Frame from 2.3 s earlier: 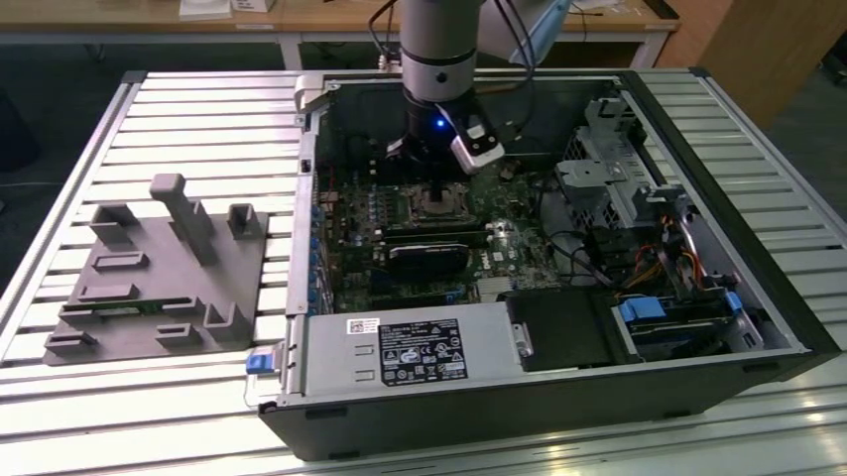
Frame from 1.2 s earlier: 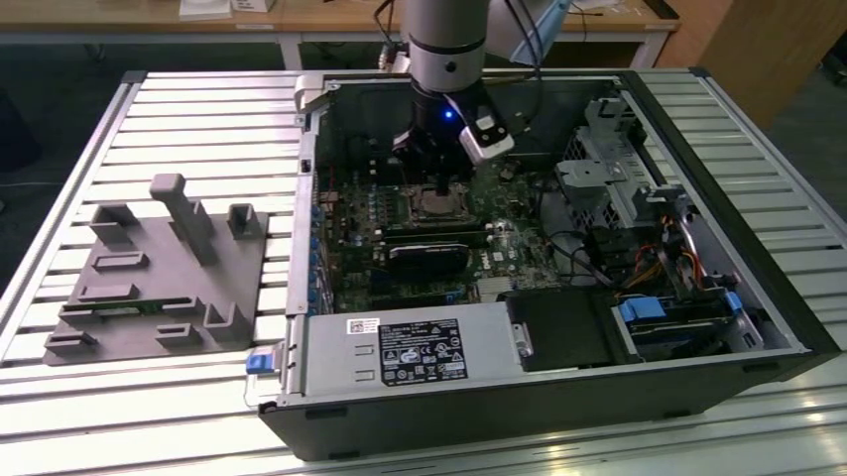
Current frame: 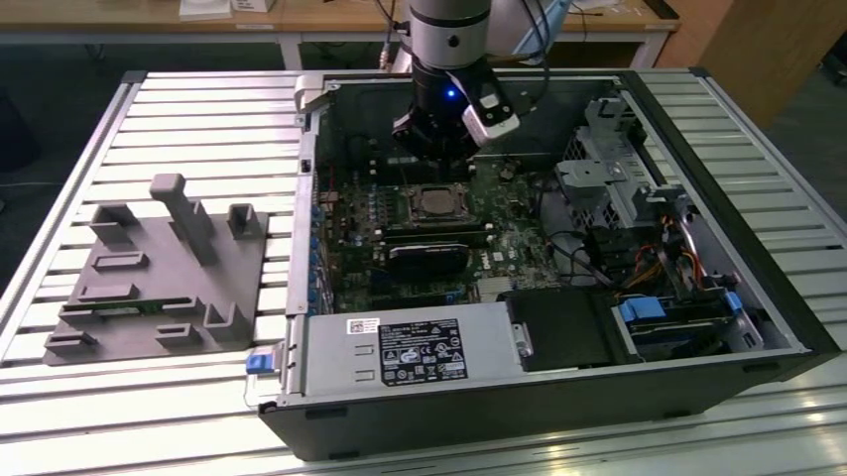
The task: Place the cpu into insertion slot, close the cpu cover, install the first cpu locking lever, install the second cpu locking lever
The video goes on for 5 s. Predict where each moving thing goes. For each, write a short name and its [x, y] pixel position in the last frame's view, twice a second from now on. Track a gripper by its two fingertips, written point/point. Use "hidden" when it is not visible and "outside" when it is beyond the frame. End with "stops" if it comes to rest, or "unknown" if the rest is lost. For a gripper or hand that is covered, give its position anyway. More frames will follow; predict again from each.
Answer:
gripper: [444, 186]/[444, 186] [444, 185]/[444, 185] [444, 185]/[444, 185] [444, 185]/[444, 185] [441, 185]/[441, 185] [437, 185]/[437, 185] [434, 185]/[434, 186] [432, 186]/[431, 186] [428, 186]/[428, 186] [425, 186]/[425, 186] [421, 186]/[420, 186]

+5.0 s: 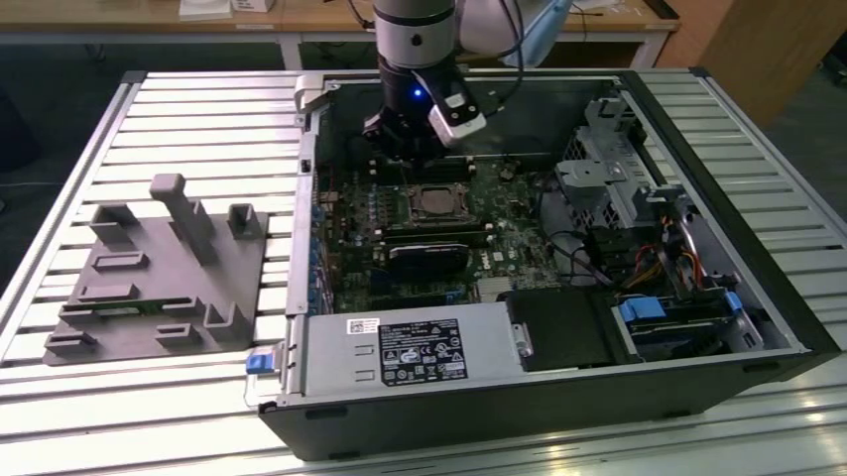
gripper: [421, 186]/[420, 186] [413, 187]/[413, 187] [406, 187]/[406, 187] [401, 187]/[400, 187] [398, 183]/[397, 183] [394, 178]/[394, 178] [392, 171]/[391, 171] [390, 167]/[390, 167] [390, 167]/[390, 167] [391, 169]/[390, 169] [401, 171]/[401, 171]

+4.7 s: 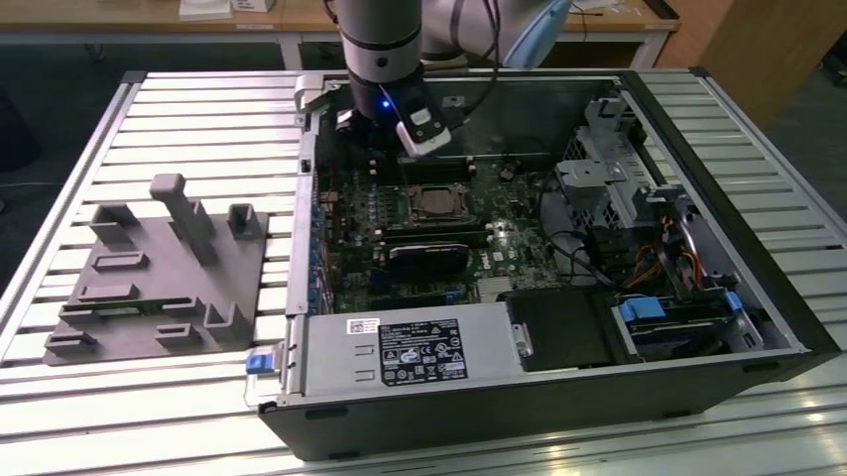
metal cpu locking lever: [402, 171] [411, 171] [430, 175] stops
gripper: [396, 171]/[396, 171] [405, 171]/[404, 171] [414, 171]/[414, 171] [420, 171]/[419, 171] [420, 171]/[420, 171] [423, 174]/[423, 174] stops

